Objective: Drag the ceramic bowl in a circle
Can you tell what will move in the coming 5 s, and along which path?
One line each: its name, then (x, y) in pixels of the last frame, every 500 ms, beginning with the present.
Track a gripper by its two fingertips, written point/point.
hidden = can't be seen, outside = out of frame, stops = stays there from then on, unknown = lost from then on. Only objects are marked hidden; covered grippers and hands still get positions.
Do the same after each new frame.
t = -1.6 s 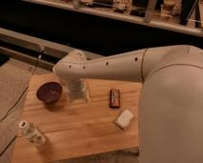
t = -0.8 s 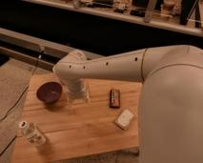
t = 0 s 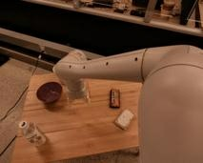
dark purple ceramic bowl: (49, 93) (49, 93) (49, 93) (49, 93) (49, 93) (50, 94) (52, 94) (56, 102) (65, 103) (69, 96) (59, 92)
robot's right gripper: (70, 107)/(90, 105) (71, 107)/(91, 104) (68, 103)/(86, 100) (57, 99)/(76, 96) (55, 95)/(73, 91) (61, 94)/(68, 93) (65, 96)/(66, 95) (69, 100)/(71, 99) (80, 100)/(81, 100) (82, 92)/(84, 91) (70, 88)/(71, 87)

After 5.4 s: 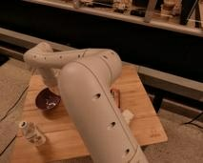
dark purple ceramic bowl: (48, 99) (60, 111) (76, 107) (67, 96) (54, 100) (55, 111) (71, 109) (72, 100) (71, 103) (70, 106) (69, 108)
robot's right gripper: (61, 96)/(62, 96) (73, 107)/(74, 106) (89, 100)/(90, 100) (78, 90)/(80, 89) (64, 94)/(65, 94) (66, 106)/(68, 106) (86, 103)/(88, 102) (81, 93)/(82, 93) (66, 95)/(67, 95) (69, 105)/(70, 105) (82, 100)/(83, 99)

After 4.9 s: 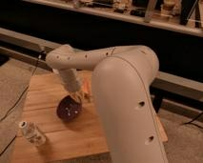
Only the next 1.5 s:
dark purple ceramic bowl: (69, 108) (67, 107) (65, 105) (62, 104)
robot's right gripper: (81, 102)/(82, 101) (81, 97)/(82, 96) (76, 100)/(77, 99) (72, 101)/(80, 99)

